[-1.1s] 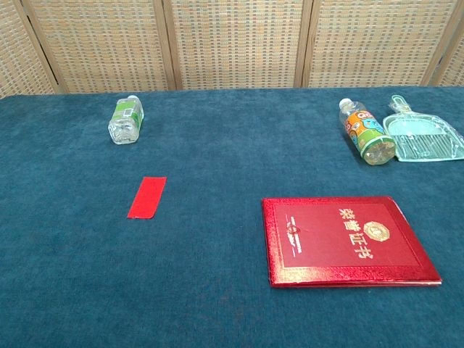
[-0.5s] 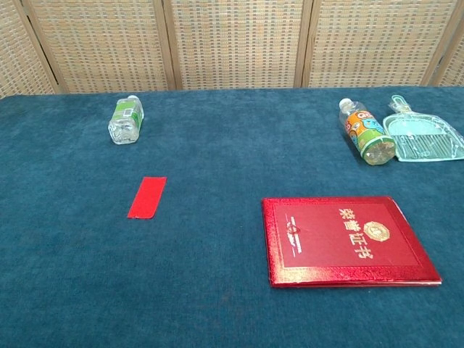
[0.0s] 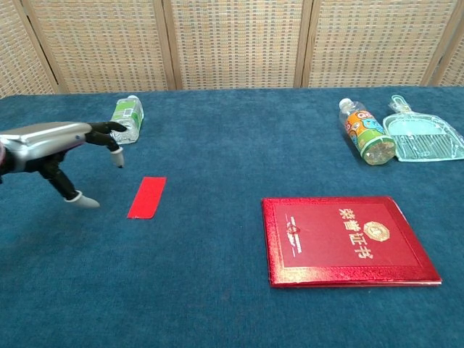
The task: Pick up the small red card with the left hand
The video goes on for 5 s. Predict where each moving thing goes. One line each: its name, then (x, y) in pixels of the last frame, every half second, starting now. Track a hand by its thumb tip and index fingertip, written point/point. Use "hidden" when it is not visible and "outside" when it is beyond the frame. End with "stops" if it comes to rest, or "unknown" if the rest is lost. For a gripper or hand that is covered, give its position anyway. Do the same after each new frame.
small red card: (147, 197) (147, 197) (147, 197) (147, 197) (148, 196) (148, 196) (147, 197) (147, 197) (148, 195) (148, 190) (158, 133)
left robot hand: (98, 205)/(120, 166) (130, 216)/(146, 183) (135, 219)/(146, 190) (137, 219)/(146, 193) (143, 213)/(151, 190) (145, 195)/(152, 175) (140, 206)/(147, 186) (141, 220)/(147, 202) (145, 212)/(146, 201) (144, 193)/(142, 186) (148, 125)/(146, 119)

